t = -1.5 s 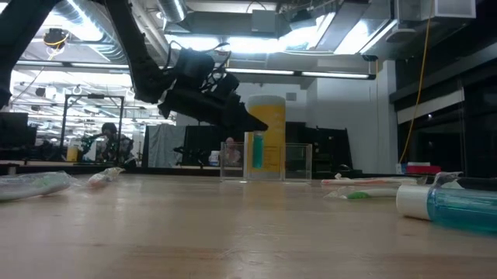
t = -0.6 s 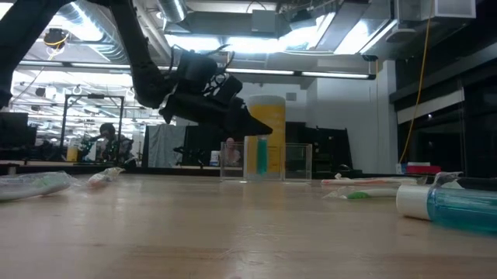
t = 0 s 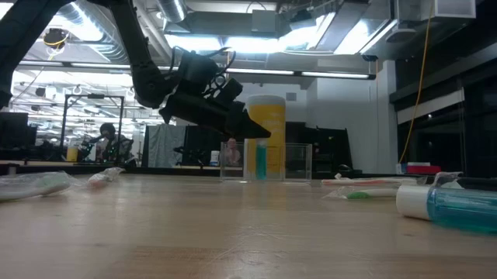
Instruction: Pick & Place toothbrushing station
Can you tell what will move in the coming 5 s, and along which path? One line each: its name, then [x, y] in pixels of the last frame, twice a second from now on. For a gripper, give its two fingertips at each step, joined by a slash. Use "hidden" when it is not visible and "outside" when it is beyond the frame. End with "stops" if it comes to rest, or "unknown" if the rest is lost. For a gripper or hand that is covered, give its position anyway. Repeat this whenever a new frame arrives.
robot's left gripper: [266, 135]/[268, 134] [266, 134]/[268, 133] [267, 119]/[270, 118] [228, 88]/[230, 85] outside outside [150, 14]/[155, 8] [157, 35]/[162, 31] [157, 29]/[162, 25] [155, 32]/[160, 28] [151, 32]/[155, 29]
robot's right gripper: outside outside outside outside outside outside [489, 61]/[488, 94] [429, 163]/[438, 185] [406, 185]/[419, 208] [406, 204]/[425, 223] [416, 214]/[430, 225]

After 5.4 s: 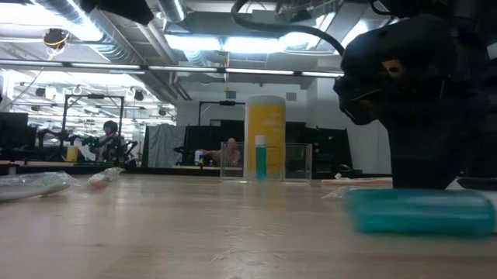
blue mouthwash bottle with white cap: [435, 212] [426, 215] [424, 215] [424, 215] [418, 204] [426, 200] [437, 199] [444, 199] [450, 200] stops
robot's left gripper: [148, 24]/[152, 20] [146, 22]/[150, 18] [134, 25]/[137, 21] [132, 25]/[135, 20] [131, 28]/[135, 23] [133, 26]/[137, 21] [133, 23]/[137, 19] [137, 20]/[141, 15] [144, 20]/[149, 15] stops
robot's right gripper: [427, 216]/[436, 223] [354, 111]/[363, 126] outside [436, 174]/[379, 187] [375, 217]/[358, 216] [313, 127]/[309, 128] [364, 177]/[357, 178] [421, 203]/[414, 203] [403, 107]/[397, 114] [415, 136]/[393, 155] [432, 203]/[408, 209]

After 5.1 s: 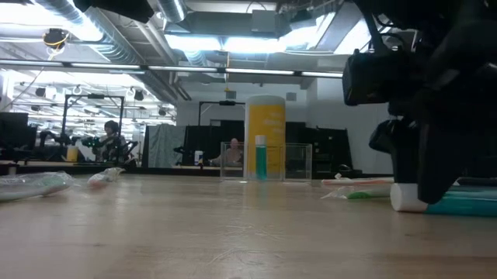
blue mouthwash bottle with white cap: [454, 200] [454, 200] [394, 189] [353, 148] [312, 108] [279, 79] [275, 101] [273, 119] [273, 119] [270, 98] [277, 99]
robot's left gripper: [147, 22]/[152, 17] [147, 22]/[151, 17] [147, 22]/[152, 17] [146, 17]/[150, 13] [139, 4]/outside [141, 8]/[144, 4] stops
robot's right gripper: [430, 205]/[407, 211] [404, 206]/[393, 208] [340, 181]/[340, 182] [241, 27]/[244, 34] [289, 6]/[287, 14] [273, 65]/[272, 69] [263, 94]/[263, 97] [266, 101]/[266, 104] [266, 101]/[266, 104] [265, 78]/[266, 83] [276, 88]/[283, 91]

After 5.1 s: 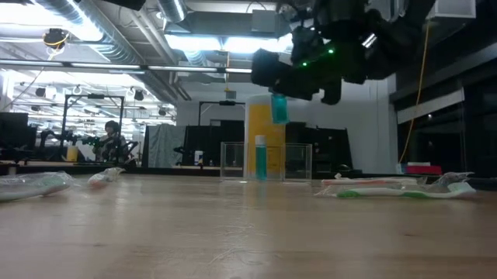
blue mouthwash bottle with white cap: [278, 99] [282, 101] [235, 14] hidden hidden hidden hidden hidden hidden hidden hidden
robot's left gripper: [140, 9]/[144, 4] [140, 13]/[144, 8] [134, 28]/[138, 21] outside outside outside outside outside outside outside outside
robot's right gripper: [272, 91]/[279, 93] [277, 94]/[285, 96] [232, 5]/[237, 16] outside outside outside outside outside outside outside outside

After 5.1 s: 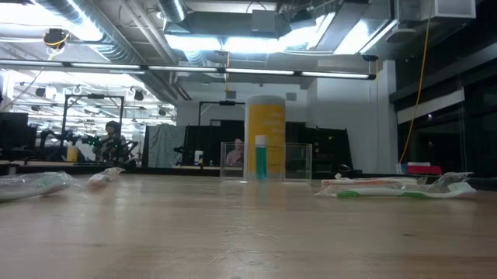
blue mouthwash bottle with white cap: hidden hidden hidden hidden hidden [258, 27] [280, 82] [276, 103] [272, 119] [274, 133] [277, 144]
robot's right gripper: outside outside outside outside outside [265, 9]/[264, 17] [278, 64]/[277, 68] [276, 86]/[275, 90] [269, 105]/[269, 108] [268, 117]/[268, 120] [273, 124]/[273, 127]

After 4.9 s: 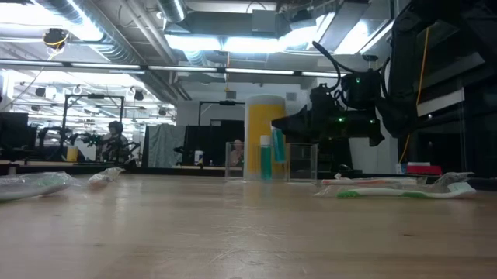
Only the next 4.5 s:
blue mouthwash bottle with white cap: [278, 142] [275, 152] [273, 157] stops
wrapped orange toothbrush: [104, 177] [104, 177] [104, 177] [104, 177] [104, 177] [104, 177] [104, 177] [125, 163] [178, 128] [222, 88]
robot's left gripper: outside outside outside [140, 36]/[148, 29] [72, 97]/[94, 99] [90, 148]/[116, 148] [99, 163]/[125, 164] [111, 175]/[129, 176] [170, 161]/[170, 161] [229, 37]/[230, 37]
robot's right gripper: [273, 124]/[273, 127] [272, 124]/[272, 129] [271, 120]/[271, 123] [280, 64]/[279, 70] outside outside outside outside outside outside

